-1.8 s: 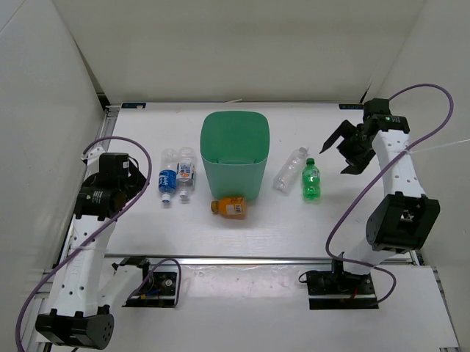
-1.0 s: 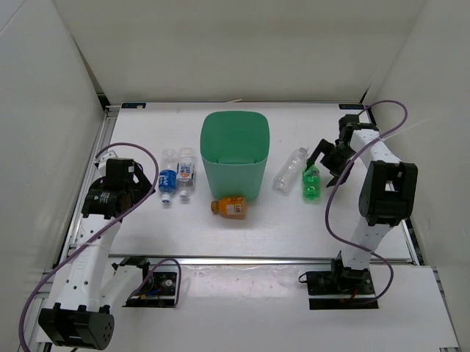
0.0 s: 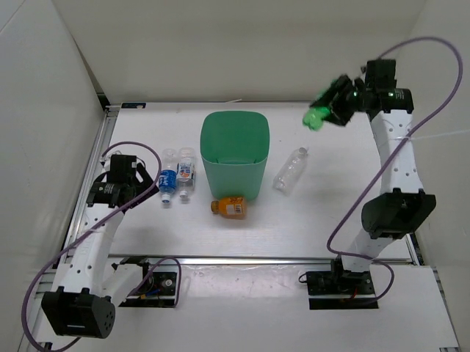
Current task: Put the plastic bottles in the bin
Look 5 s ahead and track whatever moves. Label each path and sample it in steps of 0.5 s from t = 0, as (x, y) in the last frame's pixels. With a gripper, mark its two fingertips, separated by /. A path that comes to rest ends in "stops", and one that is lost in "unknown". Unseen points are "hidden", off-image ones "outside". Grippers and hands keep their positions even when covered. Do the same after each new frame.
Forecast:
green plastic bottle: (322, 109) (255, 144) (231, 161) (238, 162) (242, 161) (245, 161) stops
clear unlabelled bottle: (290, 170) (290, 170) (290, 170) (289, 169) (292, 163) (300, 150) (277, 118) (250, 125) (236, 154) (232, 161) (231, 161)
bottle with blue label: (167, 176) (167, 176) (167, 176) (167, 176) (167, 176) (167, 176) (167, 176) (167, 176) (167, 176) (166, 174) (161, 136)
robot's left gripper: (129, 205)/(152, 191) (130, 204)/(153, 190) (128, 208)/(150, 193) (128, 207)/(150, 191) (129, 212)/(151, 195) (136, 213)/(156, 196) (141, 198)/(162, 183) (145, 192)/(166, 178) (150, 178)/(171, 168) (156, 176)/(172, 170) (149, 140)/(159, 133)
robot's right gripper: (310, 106)/(320, 118) (233, 111)/(249, 120) (321, 95)/(337, 116) (294, 141)/(311, 156) (282, 157)/(299, 169) (306, 132)/(313, 139) (299, 64)/(304, 73) (251, 76)/(268, 83) (269, 65)/(288, 72) (274, 73)/(292, 80) (276, 74)/(295, 81)

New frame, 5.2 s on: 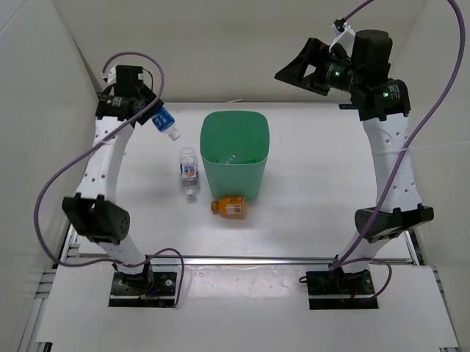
bottle with blue label: (159, 115) (221, 108) (239, 162) (239, 163) stops
clear bottle with white, blue and orange label: (189, 172) (189, 172) (189, 172) (189, 172) (187, 172) (173, 157) (214, 90) (247, 139) (246, 150) stops
robot's left gripper: (151, 114)/(160, 105) (211, 104)/(232, 92) (156, 129)/(177, 113) (170, 171)/(190, 161) (178, 175)/(197, 166) (171, 163)/(182, 155) (208, 72)/(220, 65) (229, 107)/(250, 101) (162, 138)/(187, 128) (134, 190)/(158, 177) (127, 208)/(149, 191)
robot's right gripper: (277, 75)/(296, 82) (281, 80)/(301, 89) (291, 83)/(311, 94) (290, 84)/(310, 94) (290, 86)/(309, 97) (289, 88)/(309, 99) (288, 91)/(307, 103) (290, 91)/(310, 103) (258, 108)/(279, 106) (208, 241)/(223, 216) (238, 231)/(249, 207)

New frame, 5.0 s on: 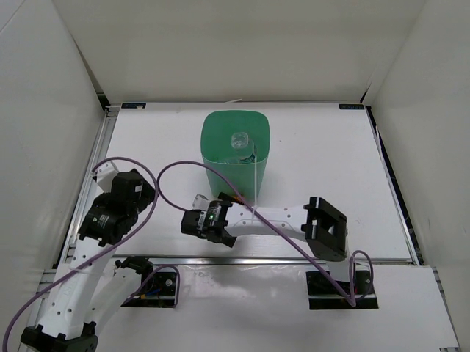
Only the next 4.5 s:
orange juice bottle: (229, 207) (229, 205) (229, 205) (230, 203) hidden hidden (240, 106) (254, 113) (248, 152) (248, 155)
robot's left gripper: (127, 207)/(149, 190) (121, 217)/(141, 197) (108, 232)/(117, 207) (110, 233)/(118, 209) (110, 234)/(118, 210) (109, 234)/(116, 210) (118, 225)/(135, 202) (141, 194)/(161, 177) (149, 192)/(169, 175) (148, 190)/(167, 174)
robot's right gripper: (237, 231)/(248, 208) (233, 227)/(242, 206) (225, 223)/(234, 202) (226, 212)/(235, 192) (227, 212)/(233, 201) (192, 189)/(206, 175) (235, 98)/(256, 92) (237, 111)/(261, 108) (261, 104)/(288, 107) (299, 111)/(322, 122)

